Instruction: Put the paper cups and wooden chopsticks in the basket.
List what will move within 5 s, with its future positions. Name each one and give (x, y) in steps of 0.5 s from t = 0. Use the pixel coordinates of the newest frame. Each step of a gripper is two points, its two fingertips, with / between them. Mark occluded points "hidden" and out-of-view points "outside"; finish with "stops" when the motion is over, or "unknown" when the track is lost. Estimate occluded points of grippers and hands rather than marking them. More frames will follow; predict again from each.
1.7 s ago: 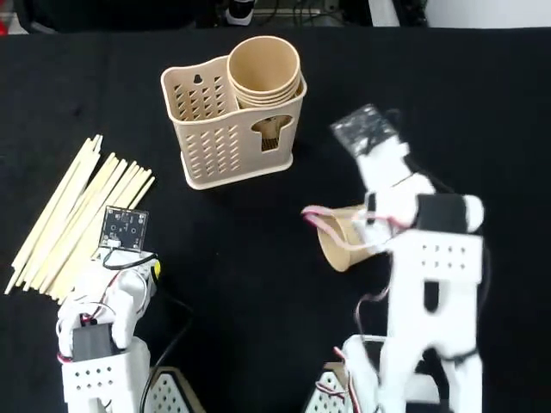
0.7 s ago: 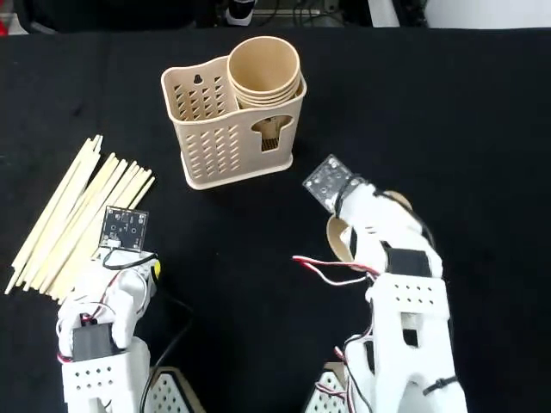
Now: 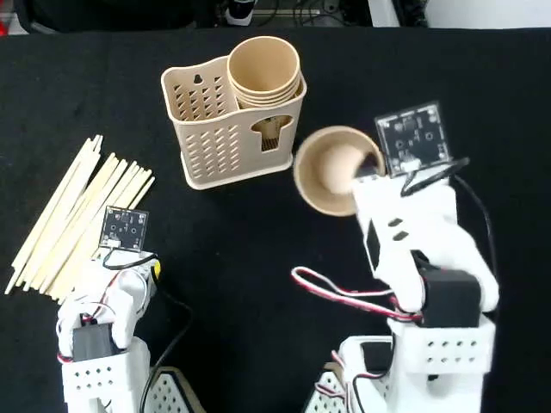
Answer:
brown paper cup: (339, 170) (296, 102) (260, 51) (249, 65) (239, 80) (235, 84) stops
beige plastic basket: (234, 124) (234, 124) (232, 124) (222, 126) (212, 128) (207, 128) stops
stack of brown paper cups: (264, 86) (264, 86) (262, 87) (252, 90) (241, 94) (237, 95) stops
left gripper: (148, 260)/(158, 262) (148, 260)/(158, 262) (148, 260)/(158, 262) (148, 260)/(158, 262) (148, 260)/(158, 262) (148, 260)/(158, 262) (148, 260)/(158, 262) (132, 251)/(145, 253) (112, 240)/(130, 242) (94, 227)/(116, 230) (80, 208)/(105, 216)
right gripper: (368, 158)/(383, 162) (325, 89)/(340, 92) (287, 36)/(303, 38) (273, 46)/(288, 46) (259, 56)/(274, 53) (256, 60)/(276, 54) (256, 61)/(283, 54) (282, 105)/(308, 99) (316, 160)/(338, 155) (343, 204)/(361, 200) (342, 203)/(360, 200)

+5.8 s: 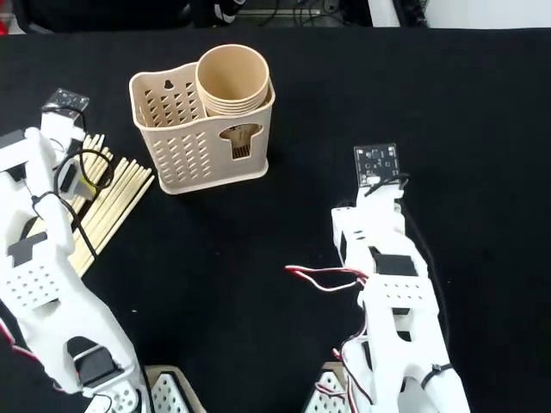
pair of wooden chopsticks: (59, 210) (57, 200) (43, 181) (37, 151) (30, 120) (28, 91) (35, 70) (54, 86) (59, 89) (103, 59) (134, 49)
wooden chopstick: (67, 219) (60, 209) (47, 191) (47, 211) (48, 224) stops
wooden chopstick: (52, 206) (52, 202) (39, 185) (20, 206) (9, 219) hidden hidden hidden hidden hidden hidden
bunch of wooden chopsticks: (79, 222) (79, 219) (74, 213) (72, 214) (71, 213) (73, 210) stops
left gripper: (59, 179)/(89, 194) (61, 176)/(75, 184) (50, 155)/(63, 162) (37, 120)/(49, 125) (25, 90)/(37, 93) (15, 61)/(26, 61) (4, 23)/(14, 20) (25, 38)/(35, 36) (48, 77)/(59, 75) (82, 35)/(94, 31) (97, 30)/(112, 25)

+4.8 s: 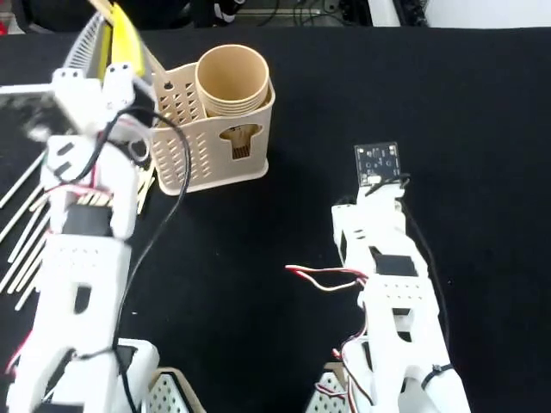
pair of wooden chopsticks: (129, 41) (142, 61) (154, 80) (167, 99) stops
small bundle of wooden chopsticks: (86, 225) (86, 225) (86, 225) (86, 225) (81, 221) (77, 218) (70, 211) (60, 182) (28, 142) (13, 119) (47, 73)
left gripper: (102, 10)/(115, 4) (89, 59)/(106, 55) (75, 107)/(97, 106) (62, 155)/(88, 157) (65, 175)/(89, 182) (68, 195)/(91, 207) (67, 199)/(82, 209) (55, 185)/(68, 190) (11, 119)/(23, 115) (0, 96)/(0, 89) (30, 68)/(49, 58)

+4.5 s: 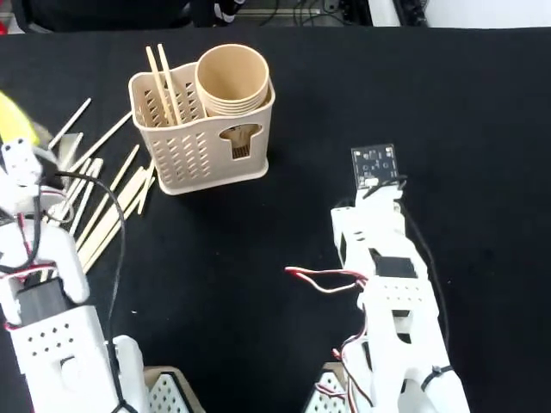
small bundle of wooden chopsticks: (13, 119) (47, 73) (90, 61) (127, 74) (153, 94) (162, 99) stops
wooden chopstick: (50, 225) (50, 225) (50, 225) (50, 225) (50, 225) (50, 225) (50, 225) (49, 223) (47, 215) (45, 208) (38, 194)
left gripper: (0, 96)/(0, 89) (30, 68)/(49, 58) (71, 50)/(86, 41) (96, 63)/(123, 54) (68, 119)/(102, 116) (38, 188)/(71, 197) (35, 211)/(67, 225) (40, 204)/(65, 217) (47, 203)/(57, 210) (45, 196)/(55, 203) (39, 185)/(49, 190)

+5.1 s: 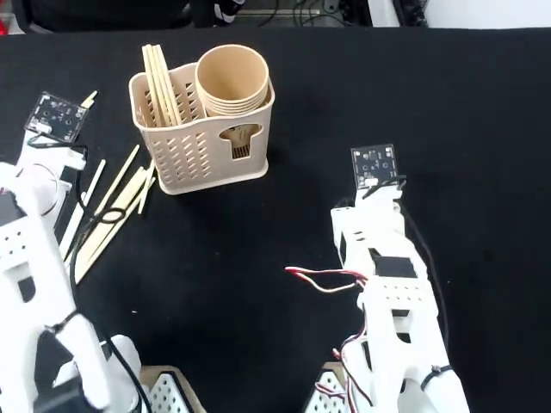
wooden chopstick: (36, 191) (42, 135) (47, 79) (127, 41) (158, 102) (160, 104) stops
left gripper: (37, 182)/(47, 188) (42, 131)/(54, 130) (47, 80)/(60, 73) (120, 31)/(130, 28) (130, 46)/(154, 40) outside outside outside outside outside outside

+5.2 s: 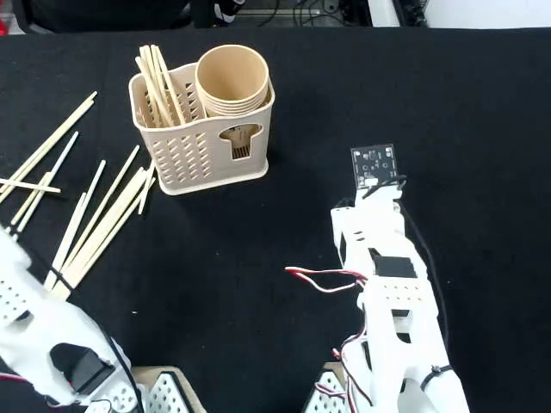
wooden chopstick: hidden hidden (66, 144) (83, 117) (100, 90) (116, 64) (127, 41) (137, 57) (177, 92) (194, 100) (194, 100)
left gripper: outside (15, 166)/(25, 171) (61, 144)/(71, 145) (79, 118)/(89, 118) (96, 92)/(106, 90) (112, 65)/(121, 62) (120, 37)/(129, 34) (134, 61)/(144, 59) (117, 95)/(144, 87) (65, 146)/(99, 145) (40, 186)/(72, 195)

